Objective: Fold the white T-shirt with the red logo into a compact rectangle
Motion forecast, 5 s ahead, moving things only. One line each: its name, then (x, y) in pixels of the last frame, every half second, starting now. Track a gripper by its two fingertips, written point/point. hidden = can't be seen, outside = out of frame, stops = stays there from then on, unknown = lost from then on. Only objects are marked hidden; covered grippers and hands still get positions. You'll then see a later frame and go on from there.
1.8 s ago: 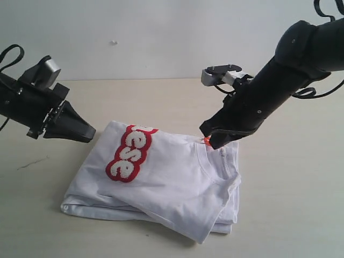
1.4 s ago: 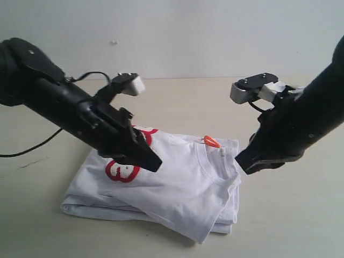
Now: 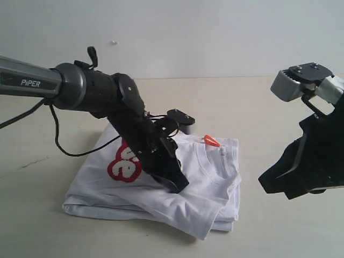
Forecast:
white T-shirt with red logo: (156, 178) (153, 170) (148, 164) (142, 169) stops
robot's left gripper: (182, 194)/(182, 195) (186, 167)/(187, 167) (175, 180)/(175, 181) (162, 149)/(162, 149) (103, 85)/(104, 85) (5, 52)/(5, 52) outside outside outside outside outside
robot's right gripper: (261, 185)/(261, 185) (259, 187)/(260, 186) (259, 180)/(259, 180) (268, 166)/(268, 166) (319, 120)/(319, 120) outside outside outside stops

